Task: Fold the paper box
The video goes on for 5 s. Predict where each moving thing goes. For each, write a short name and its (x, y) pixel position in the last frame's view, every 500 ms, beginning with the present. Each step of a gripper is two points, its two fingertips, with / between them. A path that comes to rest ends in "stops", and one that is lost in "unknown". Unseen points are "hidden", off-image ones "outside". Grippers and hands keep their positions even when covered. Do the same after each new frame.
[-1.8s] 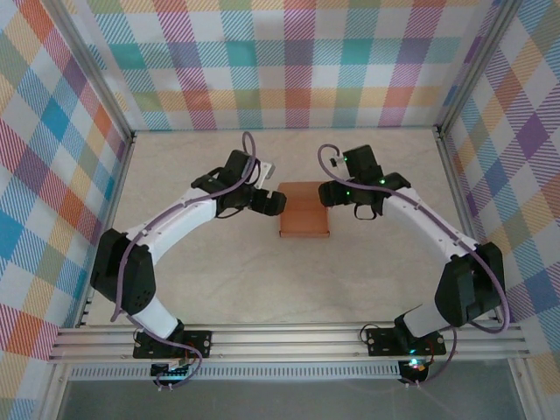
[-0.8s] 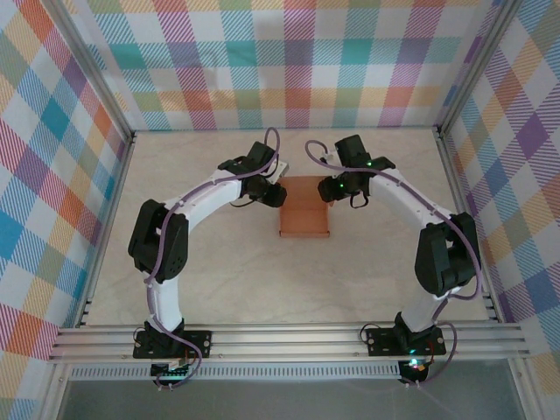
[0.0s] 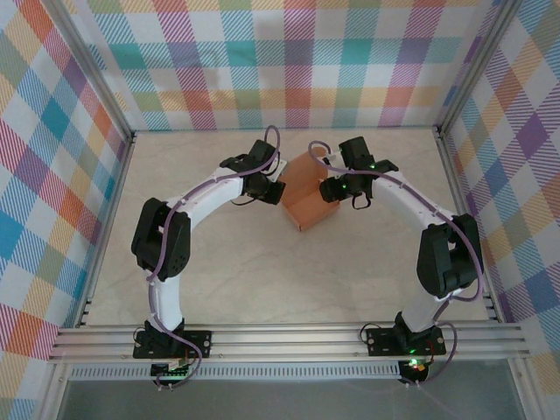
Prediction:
orange paper box: (309, 191) (305, 204) (303, 216) (304, 219) (306, 219) (306, 219) (307, 217) (309, 217) (310, 216) (309, 221) (307, 225)
robot's left gripper: (276, 196)/(276, 196) (276, 203)/(276, 203) (271, 210)/(271, 210) (272, 211)/(272, 211) (271, 209)/(274, 211) (271, 207)/(273, 209) (274, 206)/(274, 206) (279, 198)/(279, 198) (284, 202)/(284, 202) (286, 206)/(286, 206) (287, 210)/(287, 210)
robot's right gripper: (325, 192)/(338, 188) (327, 188)/(342, 181) (323, 201)/(332, 195) (329, 200)/(329, 200) (329, 200)/(329, 200) (331, 199)/(331, 199) (330, 198)/(330, 198) (331, 198)/(331, 198) (335, 195)/(335, 195) (334, 206)/(334, 206) (334, 212)/(334, 212)

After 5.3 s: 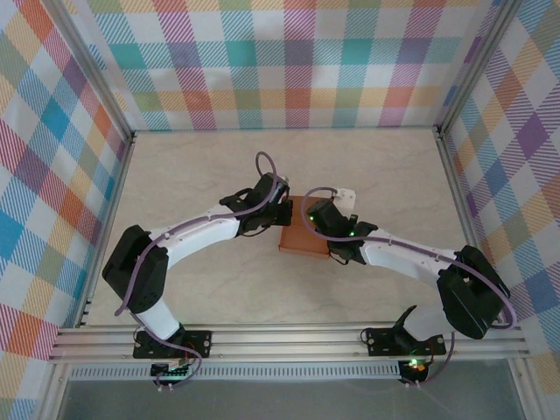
orange paper box: (306, 227) (306, 229) (306, 231) (307, 230) (309, 228) (310, 230) (312, 234) (312, 236) (311, 238) stops
robot's left gripper: (287, 211)/(287, 211) (286, 216)/(287, 216) (283, 225)/(283, 225) (280, 221)/(280, 221) (280, 220)/(280, 220) (282, 221)/(282, 221) (286, 226)/(286, 226) (287, 231)/(287, 231) (281, 236)/(297, 240) (278, 243)/(308, 256) (262, 225)/(294, 232)
robot's right gripper: (334, 214)/(334, 214) (333, 217)/(333, 217) (332, 225)/(332, 225) (329, 221)/(339, 223) (332, 226)/(348, 228) (346, 219)/(362, 221) (355, 202)/(373, 212) (338, 211)/(355, 221) (335, 219)/(351, 229) (334, 219)/(350, 229) (331, 225)/(348, 233)

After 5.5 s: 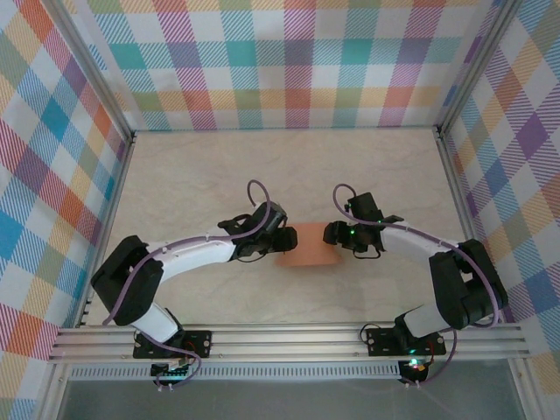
orange paper box: (309, 244) (310, 241) (310, 238) (308, 235) (304, 234) (299, 234) (297, 234) (304, 223) (315, 205) (321, 194) (321, 194)
robot's left gripper: (275, 240)/(291, 238) (282, 243)/(288, 242) (284, 239)/(288, 238) (281, 238)/(284, 237) (277, 237)/(280, 236) (271, 238)/(279, 236) (260, 241)/(275, 238) (236, 210)/(266, 213) (237, 192)/(263, 214) (260, 194)/(280, 219) (289, 192)/(303, 213)
robot's right gripper: (327, 238)/(343, 242) (324, 236)/(341, 242) (319, 234)/(335, 241) (321, 226)/(337, 237) (315, 229)/(324, 238) (315, 228)/(322, 235) (315, 228)/(320, 234) (318, 221)/(323, 228) (339, 199)/(343, 207) (344, 191)/(346, 200) (344, 192)/(346, 200)

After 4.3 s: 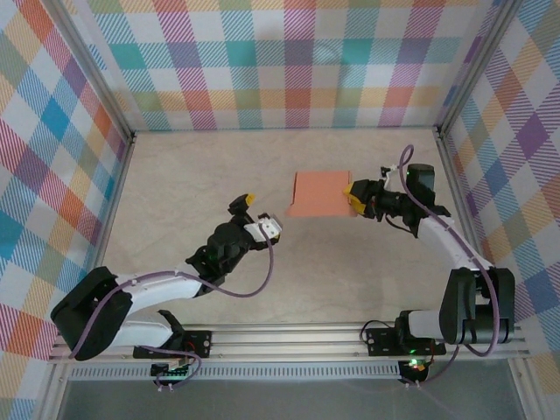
orange paper box: (321, 194) (321, 194) (321, 194) (321, 194) (317, 201) (313, 208) (308, 218) (302, 229) (297, 240) stops
robot's left gripper: (254, 197)/(274, 221) (280, 198)/(294, 221) (297, 194)/(307, 211) (298, 196)/(306, 208) (300, 201)/(305, 210) (293, 206)/(300, 218) (281, 230)/(287, 243) (274, 236)/(280, 248) (276, 240)/(281, 252) stops
robot's right gripper: (344, 192)/(347, 200) (344, 192)/(346, 200) (344, 191)/(346, 200) (344, 191)/(346, 200) (345, 190)/(347, 201) (349, 186)/(356, 202) (351, 208)/(369, 209) (329, 222)/(347, 210) (321, 224)/(330, 214) (318, 222)/(322, 216) (322, 222)/(323, 221)

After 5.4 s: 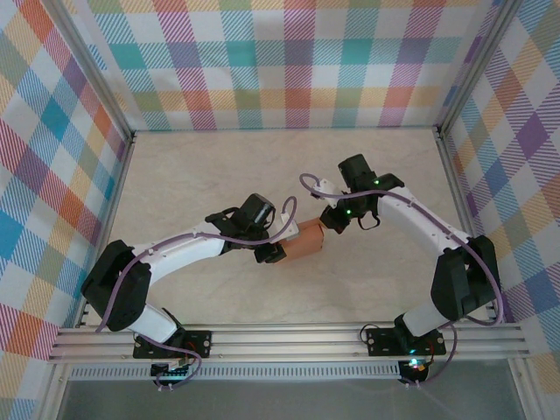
robot's left gripper: (278, 240)/(283, 252) (279, 239)/(284, 251) (280, 239)/(285, 251) (278, 239)/(285, 255) (275, 234)/(286, 255) (271, 220)/(289, 246) (253, 220)/(272, 234) (260, 232)/(271, 238) (265, 235)/(272, 239) (268, 233)/(273, 236) (265, 237)/(268, 238)

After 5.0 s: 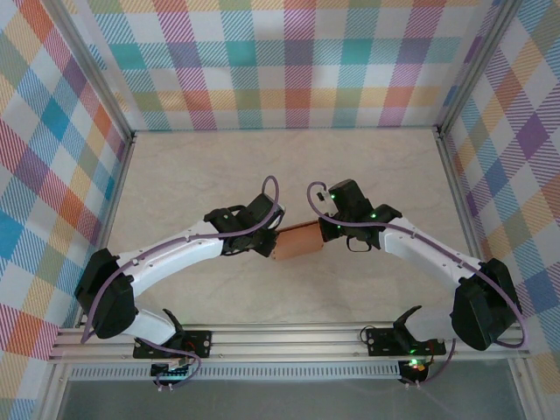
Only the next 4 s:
robot's left gripper: (265, 237)/(268, 238) (267, 236)/(269, 237) (266, 233)/(266, 233) (268, 227)/(268, 227) (266, 224)/(266, 224) (265, 222)/(265, 222) (267, 217)/(267, 217) stops

